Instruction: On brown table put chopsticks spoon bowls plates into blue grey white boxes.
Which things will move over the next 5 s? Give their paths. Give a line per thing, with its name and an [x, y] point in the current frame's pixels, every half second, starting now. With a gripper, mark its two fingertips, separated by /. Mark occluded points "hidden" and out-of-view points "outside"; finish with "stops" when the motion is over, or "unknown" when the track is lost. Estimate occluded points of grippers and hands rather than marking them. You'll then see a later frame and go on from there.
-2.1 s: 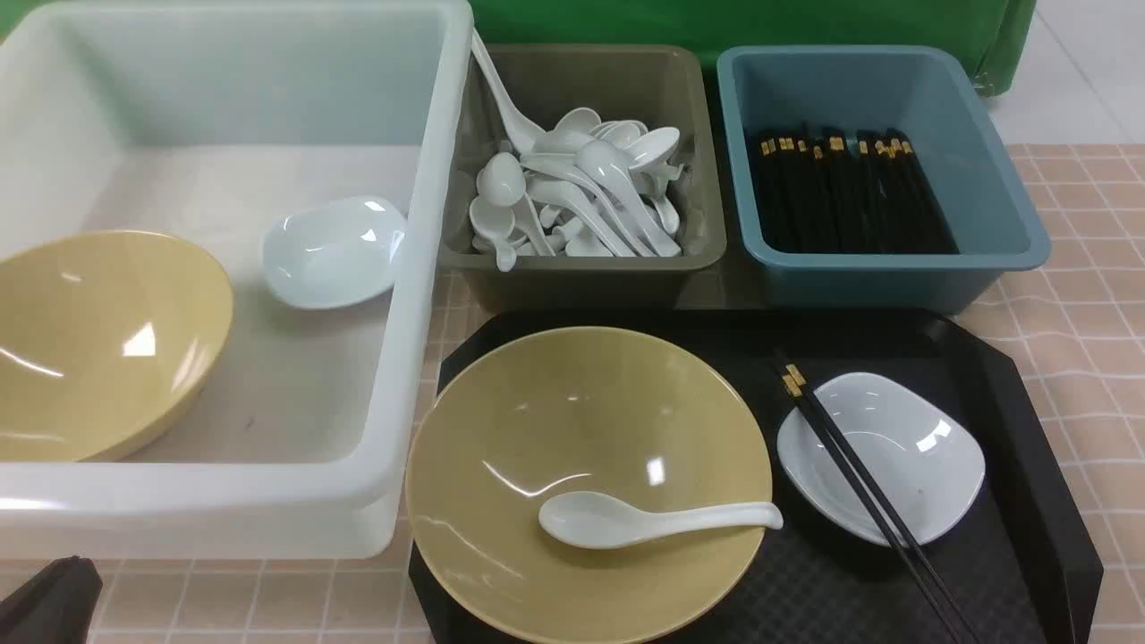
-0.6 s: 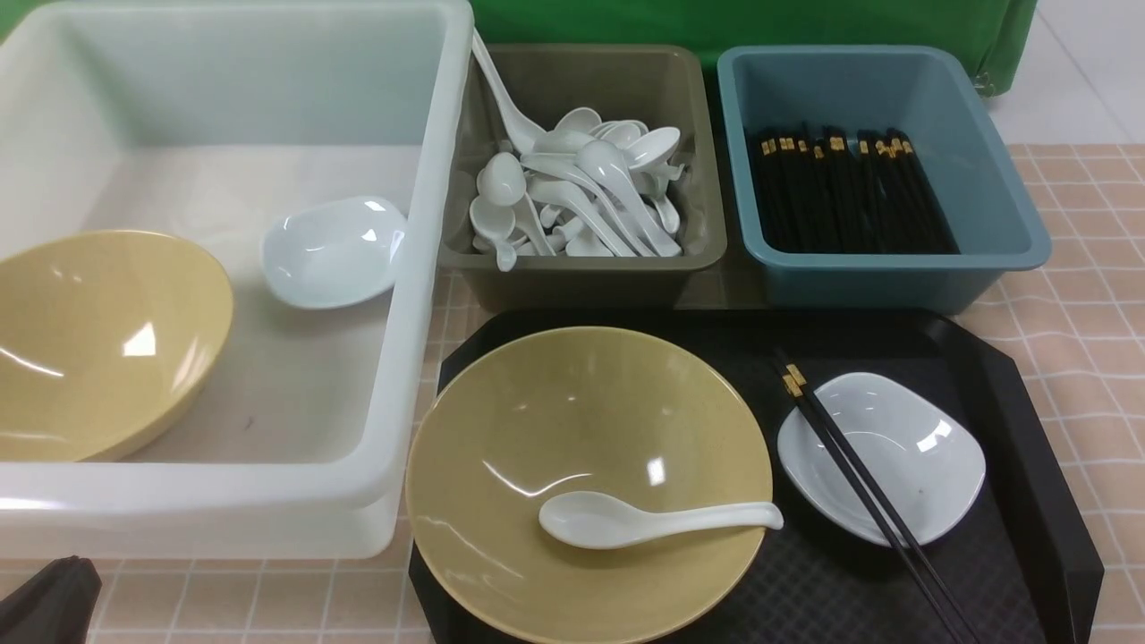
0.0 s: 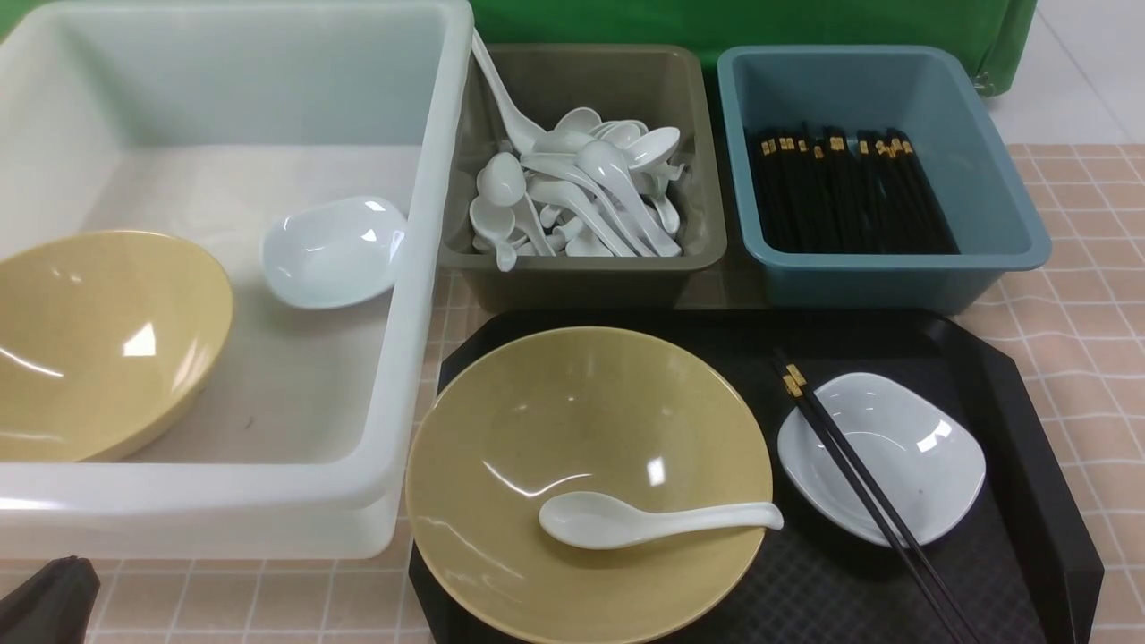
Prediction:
black chopsticks with gold bands: [877, 499] [877, 499] [877, 499] [877, 499] [877, 499] [877, 499] [877, 499] [879, 499] [889, 466] [879, 298] [874, 129]
robot's left gripper: [86, 580]/[87, 580] [116, 547]/[117, 547] [110, 513]/[109, 512] [76, 491]/[76, 490] [161, 418]/[162, 418] [388, 384]/[388, 385] [501, 436]/[502, 437] [491, 430]/[491, 431] [496, 422]/[496, 423] [465, 305]/[466, 305] [509, 158]/[509, 158]
robot's right gripper: outside outside outside outside outside [991, 448]/[996, 443] [847, 460]/[898, 415] [820, 478]/[864, 442] [832, 466]/[849, 453] [836, 327]/[855, 313] [853, 8]/[876, 6]

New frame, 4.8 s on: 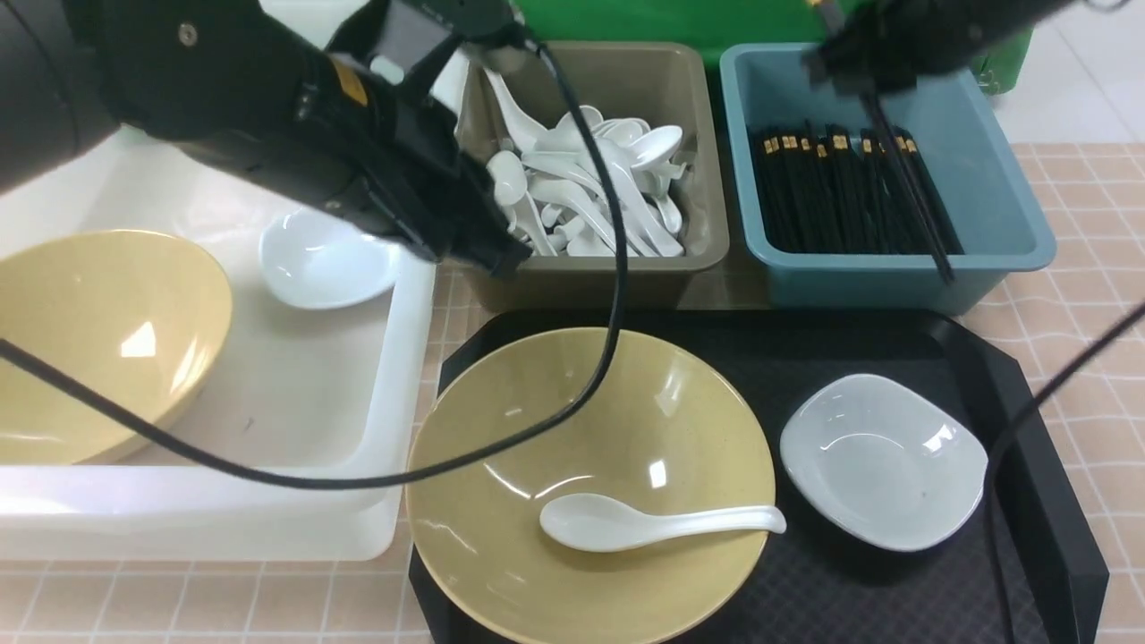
black chopsticks with gold bands: [882, 131] [863, 126] [852, 191] [852, 191] hidden [852, 191] stops
white soup spoon: [655, 521] [655, 521] [655, 521] [655, 521] [655, 521] [655, 521] [649, 498] [592, 221] [595, 166] [613, 180] [617, 186]
robot's left gripper: [491, 224]/[492, 224] [517, 113]/[518, 114] [363, 51]/[363, 51] [182, 388]/[182, 389] [236, 421]/[236, 422] [264, 463]/[265, 463] [298, 467]/[299, 468] [301, 353]/[301, 354] [298, 157]/[299, 157] [386, 186]/[387, 187] [473, 186]/[522, 222]
robot's right gripper: [839, 78]/[861, 70] [843, 93]/[864, 93] [801, 52]/[854, 41] [663, 186]/[696, 130] [662, 513]/[670, 445] [656, 569]/[664, 507] [665, 546]/[673, 521] [585, 290]/[599, 265] [571, 40]/[595, 27] [566, 93]/[632, 61] [744, 119]/[775, 93]

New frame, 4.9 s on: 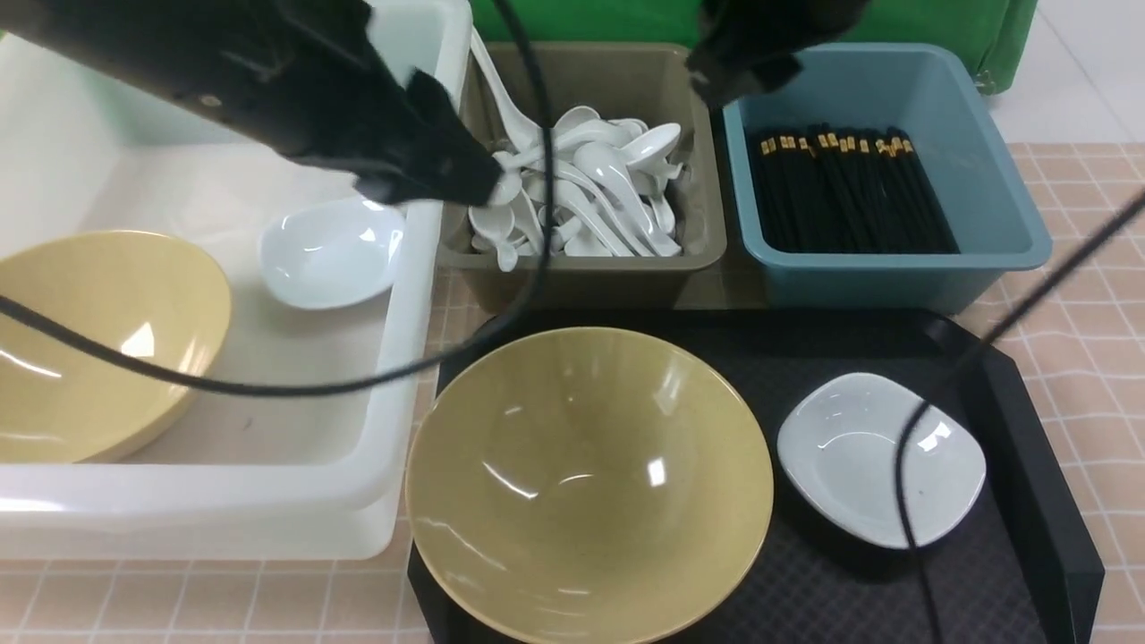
large tan bowl: [589, 483] [589, 483] [589, 483] [548, 363] [497, 213] [165, 177] [80, 271] [75, 318] [72, 340] stops
robot's left gripper: [445, 162]/[484, 185] [494, 277]/[549, 322] [517, 334]/[563, 377] [570, 388]/[577, 393] [443, 159]/[444, 159] outside outside outside outside [489, 253]/[489, 253] [775, 362]/[788, 372]
robot's right gripper: [707, 97]/[748, 63] [899, 319]/[912, 302] [972, 338]/[987, 320] [950, 309]/[965, 288] [701, 208]/[704, 200] [391, 227]/[394, 219] [494, 134]/[497, 126] [494, 134]/[497, 125] [523, 114]/[527, 105] [816, 182]/[821, 174] outside

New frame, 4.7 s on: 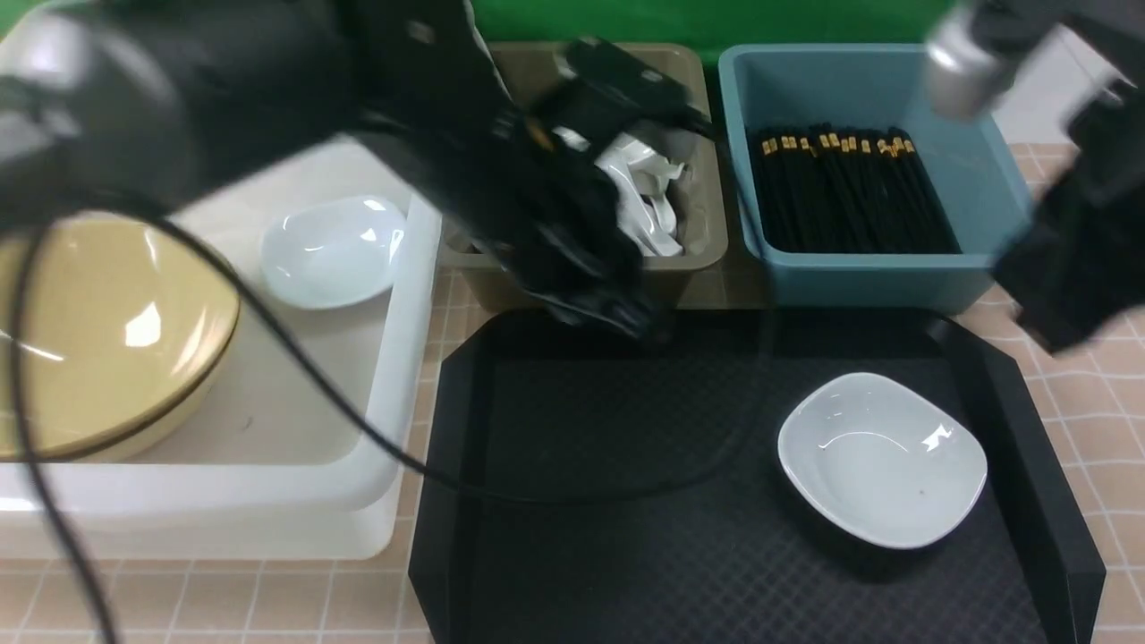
small white dish: [882, 458] [882, 458] [882, 458] [872, 462] [692, 172] [274, 65] [294, 166] [314, 216] [328, 242] stops
robot's left gripper: [628, 315]/[628, 315] [786, 381]/[823, 409] [769, 423]/[840, 456] [830, 451]/[836, 453] [671, 111]/[672, 112] outside [245, 153]/[245, 153] [272, 189]/[295, 191] [212, 53]/[273, 62] outside outside
robot's right gripper: [1007, 277]/[1013, 270] outside outside outside [1110, 377]/[1116, 370] [609, 216]/[613, 208] [563, 220]/[566, 211] [607, 189]/[610, 180] [607, 189]/[610, 181] [697, 61]/[703, 51] [768, 122]/[774, 113]

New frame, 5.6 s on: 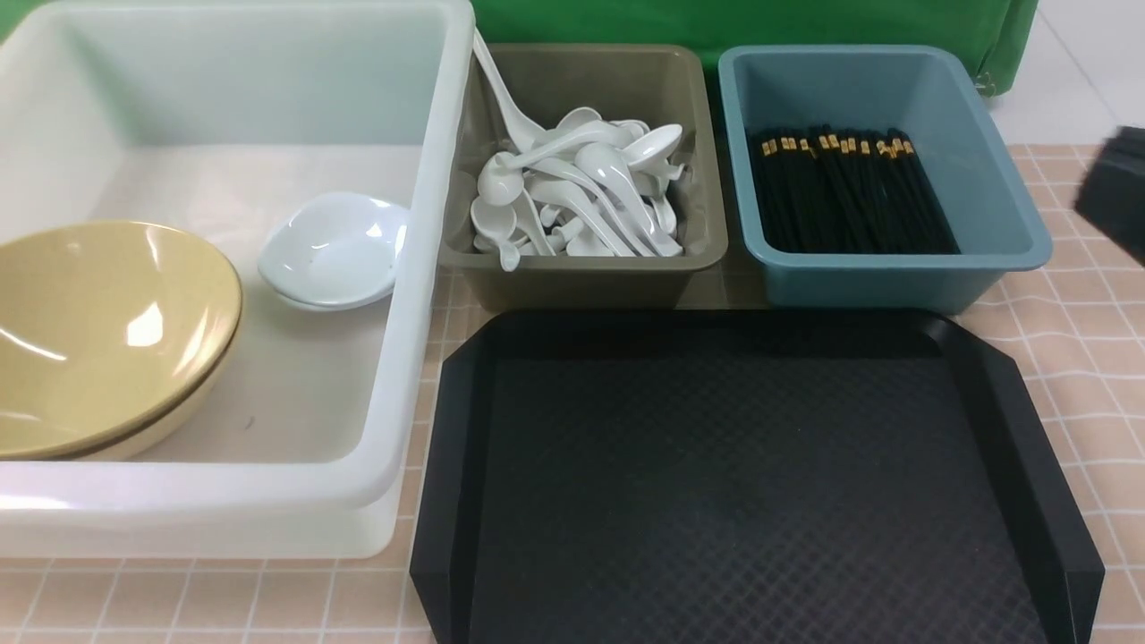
robot's left gripper: outside outside outside outside outside outside outside outside outside [45, 561]/[46, 561] [57, 580]/[58, 579]
robot's right gripper: [1090, 175]/[1099, 164] [1124, 196]/[1133, 184] [1115, 218]/[1124, 207] outside outside outside outside stops

